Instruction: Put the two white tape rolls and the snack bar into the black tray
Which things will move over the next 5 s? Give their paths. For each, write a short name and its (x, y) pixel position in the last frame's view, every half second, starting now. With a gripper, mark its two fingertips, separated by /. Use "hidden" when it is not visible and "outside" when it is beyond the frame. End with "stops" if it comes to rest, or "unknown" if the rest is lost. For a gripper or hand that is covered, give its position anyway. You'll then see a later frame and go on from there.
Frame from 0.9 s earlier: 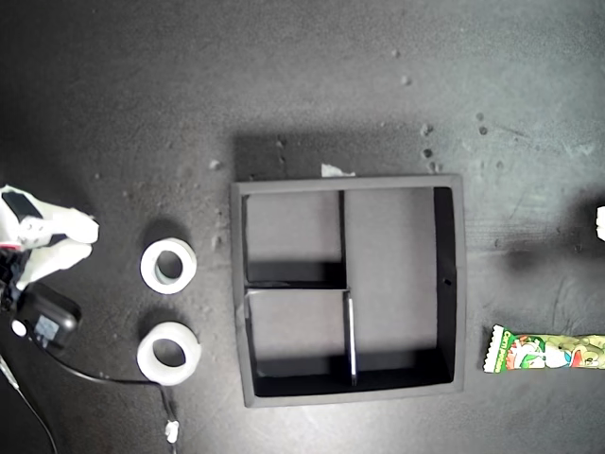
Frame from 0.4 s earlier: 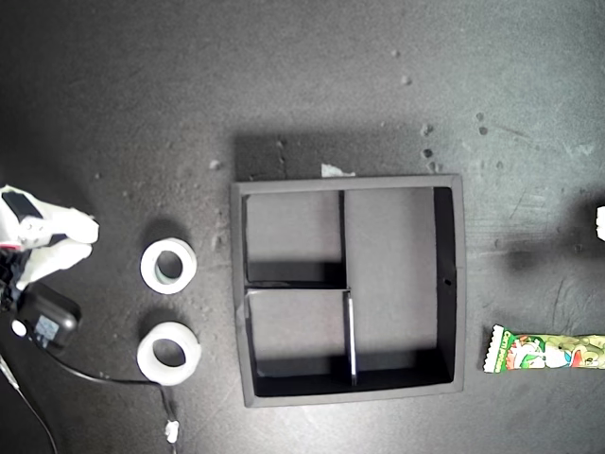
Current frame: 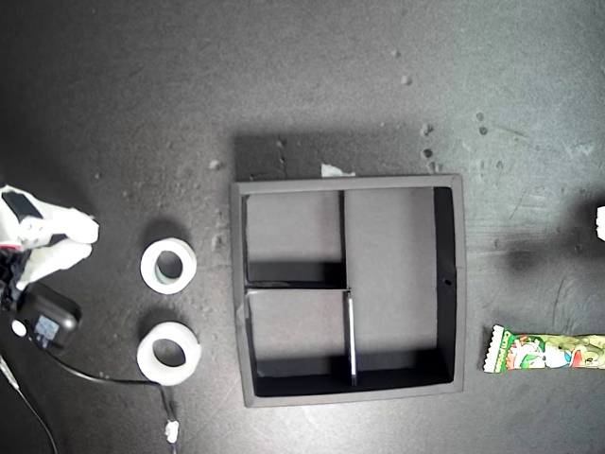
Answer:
small white tape roll: (168, 266) (168, 266) (168, 266) (168, 266) (168, 266) (170, 264) (163, 260) (193, 294) (242, 332) (264, 336) (286, 340)
left gripper: (96, 232)/(91, 250) (96, 232)/(91, 250) (94, 222)/(91, 243) (131, 244)/(114, 270) (158, 266)/(130, 293) (173, 273)/(139, 295) (172, 262)/(146, 278) (199, 295)/(178, 307) (253, 326)/(226, 342) (291, 315)/(259, 344) (328, 303)/(291, 345)
right gripper: (598, 215)/(598, 231) (598, 215)/(598, 231) (599, 206)/(598, 223) (583, 190)/(580, 208) (573, 181)/(569, 201) (571, 193)/(567, 213) (570, 189)/(565, 226) outside outside outside outside

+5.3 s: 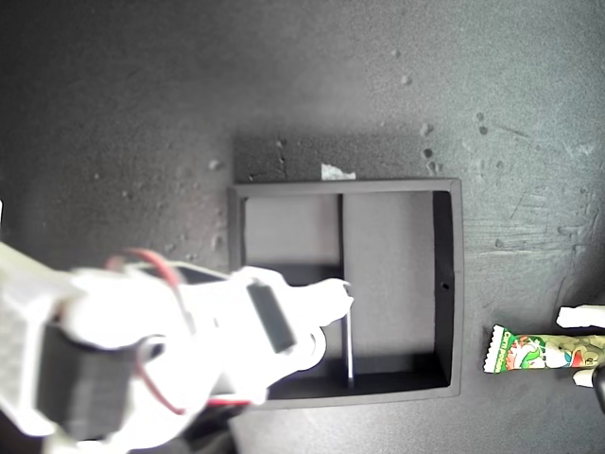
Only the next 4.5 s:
large white tape roll: hidden hidden (168, 354) (163, 357) (158, 360) (152, 363) (163, 317) (292, 265) (294, 262) (294, 258)
green snack bar: (569, 351) (563, 335) (558, 319) (549, 312) (539, 304) (530, 297) (467, 271) (441, 272) (407, 269) (397, 273)
left gripper: (351, 296)/(310, 346) (260, 330)/(229, 364) (169, 363)/(148, 381) (165, 361)/(146, 378) (162, 359)/(144, 375) (158, 357)/(142, 373) (168, 315)/(147, 333) (291, 267)/(268, 282) (278, 260)/(273, 297) (156, 238)/(156, 273)
right gripper: (558, 317)/(574, 378) (554, 307)/(563, 355) (550, 297)/(552, 331) (536, 293)/(543, 321) (521, 289)/(534, 311) (507, 286)/(526, 301) (437, 264)/(460, 283) (408, 264)/(435, 281) (387, 245)/(447, 288) outside

